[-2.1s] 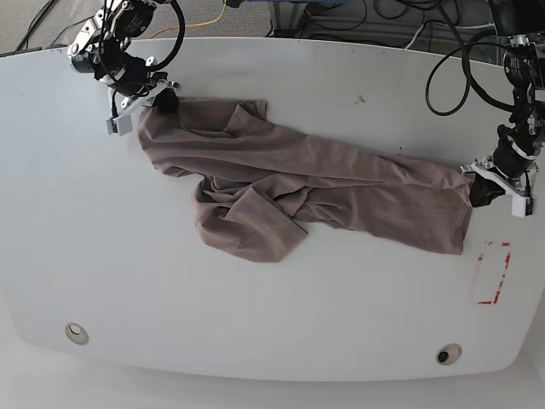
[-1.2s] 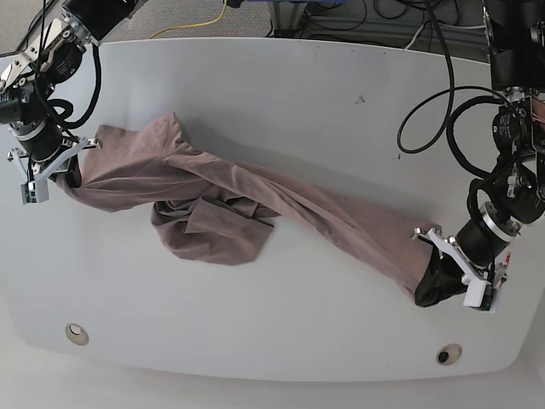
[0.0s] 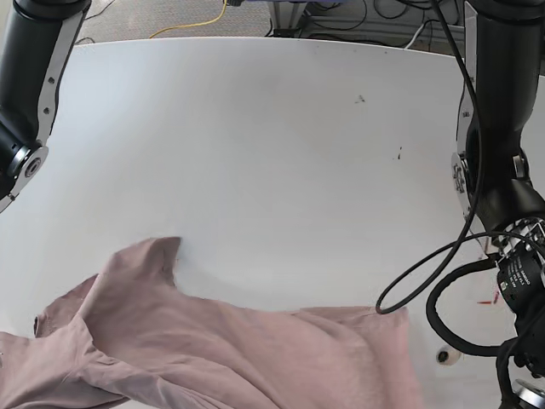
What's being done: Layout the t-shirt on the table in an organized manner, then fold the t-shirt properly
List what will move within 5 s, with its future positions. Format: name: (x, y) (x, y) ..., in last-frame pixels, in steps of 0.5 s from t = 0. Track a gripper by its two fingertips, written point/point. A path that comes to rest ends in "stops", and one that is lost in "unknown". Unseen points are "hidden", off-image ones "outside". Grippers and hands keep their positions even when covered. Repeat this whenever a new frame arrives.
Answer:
mauve t-shirt: (213, 379) (231, 388) (243, 362) (223, 291) (232, 230) (244, 190) (257, 151) (248, 165) (259, 214) (261, 281) (242, 366)
robot's left gripper: outside outside outside (463, 392)/(462, 392) (440, 275)/(440, 275) (449, 181)/(449, 181) (475, 108)/(475, 108) (504, 184)/(504, 184) (517, 308)/(517, 308) outside outside
robot's right gripper: outside outside outside outside (35, 204)/(34, 204) (55, 133)/(55, 133) (71, 90)/(71, 90) (48, 145)/(47, 145) (26, 219)/(26, 219) (12, 311)/(12, 311) outside

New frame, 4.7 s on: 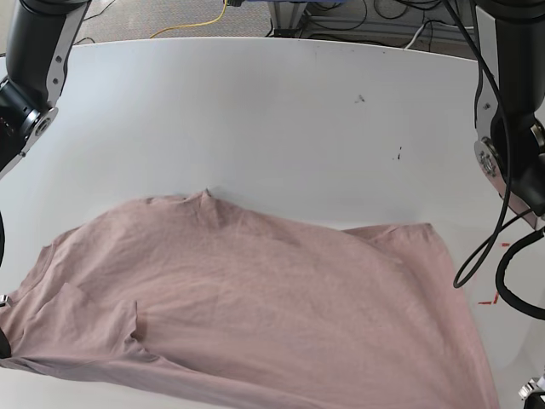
mauve t-shirt: (260, 311) (230, 402) (230, 350) (230, 298) (233, 233) (240, 195) (240, 193) (234, 202) (230, 207) stops
robot's left gripper: outside outside outside (468, 327)/(467, 327) (458, 217)/(457, 217) (467, 156)/(467, 156) (469, 148)/(469, 148) (460, 226)/(459, 226) (441, 251)/(441, 251) (432, 256)/(432, 256) (451, 251)/(427, 258)
robot's right gripper: (7, 351)/(6, 351) outside outside (11, 266)/(10, 266) (43, 173)/(42, 173) (69, 114)/(69, 115) (77, 88)/(76, 88) (83, 98)/(83, 98) (81, 122)/(80, 122) (73, 137)/(68, 137) (86, 134)/(52, 136)

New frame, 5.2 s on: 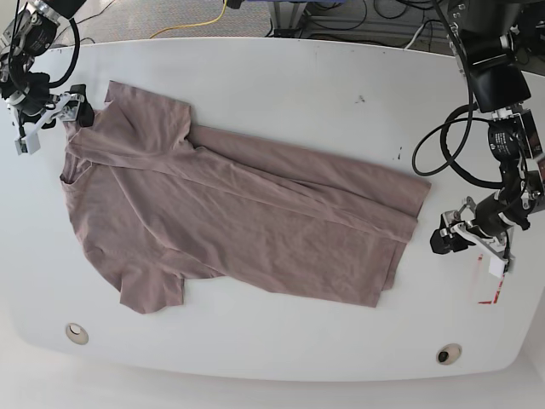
robot's left gripper: (464, 251)/(440, 257) (471, 247)/(444, 249) (468, 243)/(440, 242) (468, 242)/(440, 241) (468, 241)/(440, 240) (467, 237)/(438, 236) (466, 236)/(438, 235) (466, 236)/(438, 235) (467, 241)/(438, 239) (458, 242)/(429, 241) (459, 242)/(430, 241)
robot's right gripper: (91, 122)/(58, 123) (127, 96)/(98, 94) (129, 103)/(103, 98) (152, 108)/(128, 106) (142, 100)/(141, 100) (138, 148)/(137, 148) (131, 189)/(130, 189) (118, 215)/(95, 210) (83, 159)/(57, 154) (72, 132)/(39, 129) (90, 132)/(53, 132)

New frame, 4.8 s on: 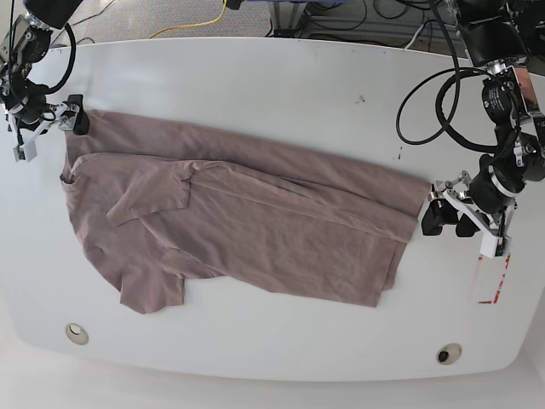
mauve t-shirt: (232, 210) (232, 210) (230, 208) (229, 208) (229, 208) (229, 208) (224, 204) (227, 184) (229, 167) (227, 161) (227, 162)
robot's left gripper: (459, 242)/(430, 240) (459, 242)/(430, 241) (459, 242)/(430, 241) (463, 237)/(437, 240) (438, 214)/(414, 217) (422, 204)/(397, 204) (409, 195)/(408, 195) (421, 165)/(421, 165) (435, 121)/(435, 121) (437, 101)/(437, 101) (451, 161)/(424, 158)
robot's right gripper: (83, 132)/(47, 131) (96, 132)/(58, 131) (84, 131)/(74, 130) (82, 130)/(79, 130) (82, 130)/(80, 130) (80, 129)/(77, 129) (76, 125)/(73, 125) (74, 109)/(71, 109) (76, 85)/(73, 85) (77, 75)/(74, 76) (81, 82)/(78, 82)

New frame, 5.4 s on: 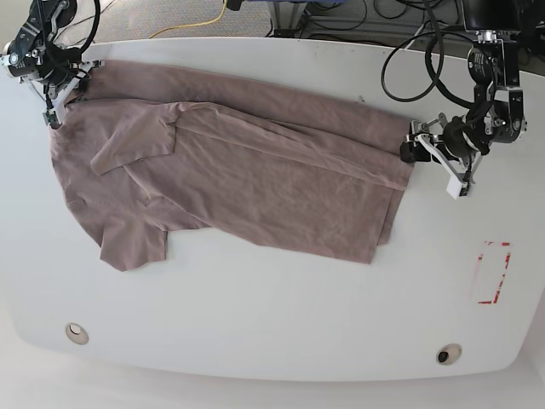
mauve t-shirt: (227, 162) (227, 162) (227, 162) (229, 160) (238, 160) (243, 147) (241, 132) (240, 128) (244, 127) stops
robot's left gripper: (432, 168)/(405, 167) (433, 161)/(407, 159) (410, 157)/(384, 154) (388, 137)/(386, 137) (409, 134)/(407, 134) (414, 99)/(412, 99) (411, 78)/(409, 78) (414, 79)/(403, 78) (447, 99)/(423, 94) (462, 140)/(437, 137) (480, 209)/(454, 208)
robot's right gripper: (80, 87)/(77, 88) (81, 90)/(78, 90) (81, 91)/(78, 92) (80, 91)/(77, 92) (81, 92)/(79, 92) (82, 88)/(79, 88) (78, 78)/(75, 79) (81, 78)/(72, 79) (82, 88)/(49, 93) (68, 118)/(33, 123) (90, 185)/(56, 189)

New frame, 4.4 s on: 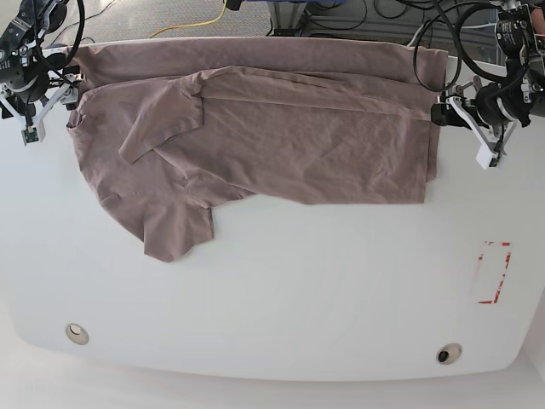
robot's left gripper: (460, 131)/(436, 128) (481, 195)/(456, 194) (450, 237)/(422, 235) (446, 231)/(421, 232) (452, 231)/(426, 231) (450, 217)/(426, 219) (450, 210)/(429, 215) (432, 207)/(410, 208) (430, 195)/(407, 194) (425, 202)/(402, 202) (415, 199)/(410, 199)
robot's right gripper: (70, 108)/(36, 114) (84, 173)/(49, 178) (121, 225)/(91, 225) (143, 239)/(117, 236) (157, 231)/(133, 228) (156, 228)/(155, 228) stops

